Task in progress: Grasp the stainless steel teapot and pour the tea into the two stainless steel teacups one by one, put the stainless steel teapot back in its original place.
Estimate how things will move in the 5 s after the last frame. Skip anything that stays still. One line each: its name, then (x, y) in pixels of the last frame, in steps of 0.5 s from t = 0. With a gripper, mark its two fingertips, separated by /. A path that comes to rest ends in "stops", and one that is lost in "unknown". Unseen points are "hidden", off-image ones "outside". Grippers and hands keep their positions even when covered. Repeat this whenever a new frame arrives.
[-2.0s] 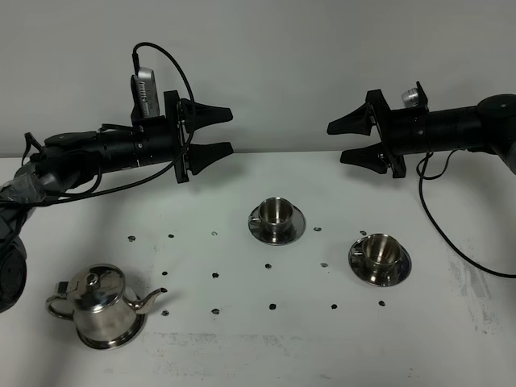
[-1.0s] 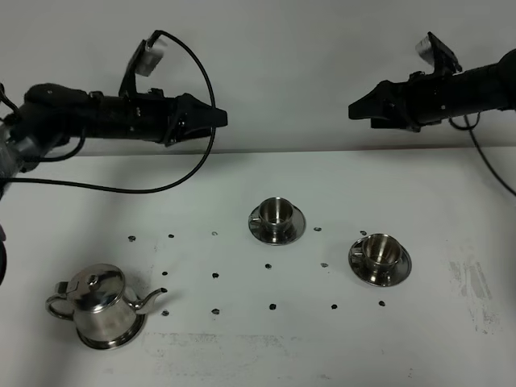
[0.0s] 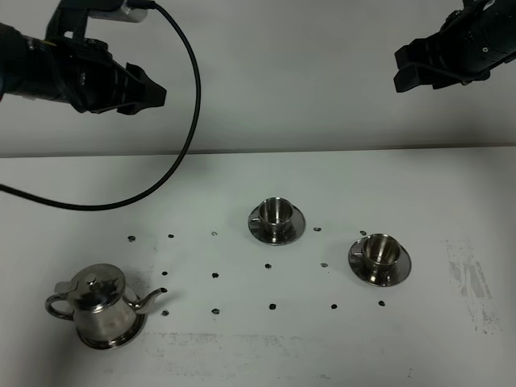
left gripper: (164, 98)/(147, 92) (107, 137)/(100, 118) (65, 177)/(63, 143) (35, 244)/(38, 192) (50, 308)/(62, 252) (41, 339)/(50, 290) (34, 341)/(36, 314) (28, 328)/(26, 304) (23, 320)/(18, 298) (18, 324)/(16, 303) (13, 319)/(10, 303)
right gripper: (396, 84)/(397, 58) (433, 101)/(446, 85) (464, 96)/(476, 97) outside outside outside outside outside outside outside outside

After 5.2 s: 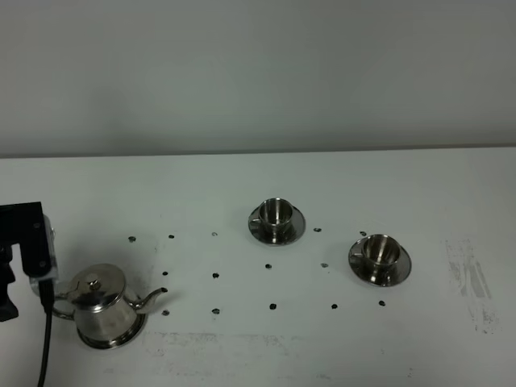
stainless steel teapot: (103, 305) (103, 305) (103, 305) (103, 305) (103, 305) (103, 305) (103, 305) (106, 304) (104, 296) (108, 277) (138, 230)
left gripper: (11, 317)/(8, 303) (34, 296)/(33, 288) (53, 295)/(55, 287) (51, 298)/(53, 290) (53, 301)/(56, 292) (55, 302)/(60, 292) (61, 308)/(66, 297) (64, 308)/(70, 297) (62, 298)/(68, 288) (67, 281)/(72, 271) (100, 234)/(104, 224)

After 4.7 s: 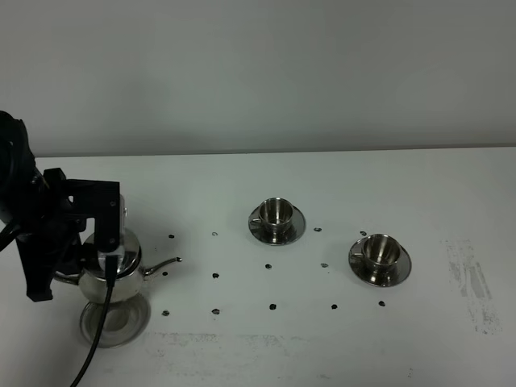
stainless steel teapot: (113, 267) (159, 202) (211, 173) (201, 182) (207, 186) (218, 179) (216, 175) (220, 174) (219, 173) (220, 171) (223, 169)
left gripper: (72, 272)/(77, 262) (122, 205)/(126, 196) (176, 174)/(180, 166) (169, 179)/(174, 171) (178, 182)/(183, 174) (192, 176)/(196, 167) (192, 170)/(196, 162) (196, 168)/(200, 160) (196, 167)/(200, 159) (197, 165)/(201, 157) (200, 163)/(204, 155)

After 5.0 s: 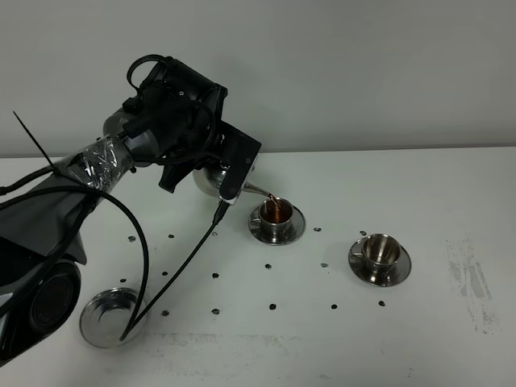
stainless steel teapot: (223, 168) (222, 171) (221, 172) (222, 171) (227, 172) (231, 181) (222, 181) (205, 174) (208, 184) (210, 193) (238, 163)
left gripper: (200, 163)/(204, 155) (200, 165)/(204, 157) (200, 166)/(204, 158) (200, 164)/(204, 156) (203, 167)/(207, 159) (205, 177)/(209, 169) (195, 183)/(196, 175) (179, 184)/(176, 176) (185, 197)/(180, 190) (188, 207)/(183, 199) (210, 178)/(204, 170)

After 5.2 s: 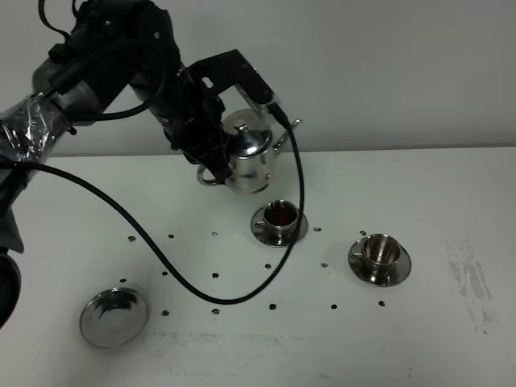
stainless steel teapot: (248, 152) (324, 176) (332, 179) (325, 178) (325, 182) (329, 183) (329, 184) (329, 185) (333, 184) (337, 182) (340, 183)
left gripper: (218, 168)/(212, 159) (292, 184)/(291, 174) (297, 181)/(300, 171) (294, 174)/(298, 165) (297, 171)/(302, 163) (304, 170)/(309, 161) (306, 168)/(311, 160) (308, 167)/(313, 159) (314, 164)/(319, 156) (319, 162)/(324, 154) (323, 162)/(328, 154)

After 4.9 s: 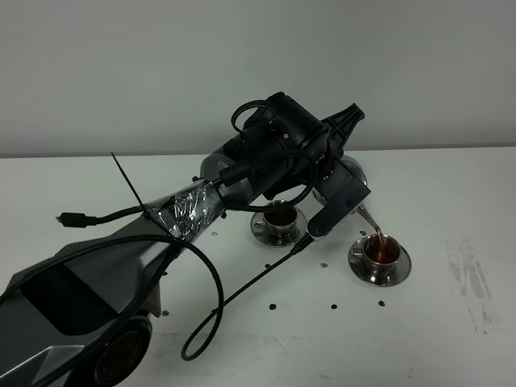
stainless steel teapot: (339, 183) (341, 185) (342, 183) (343, 180) (343, 180) (343, 180) (342, 182) (336, 177) (342, 159) (340, 189) (363, 260)
left gripper: (322, 162)/(327, 154) (325, 163)/(330, 155) (328, 160)/(332, 152) (329, 158)/(334, 149) (330, 157)/(335, 149) (330, 157)/(335, 149) (324, 162)/(329, 153) (313, 162)/(317, 154) (310, 156)/(314, 147) (299, 205)/(302, 194) (322, 277)/(322, 264)

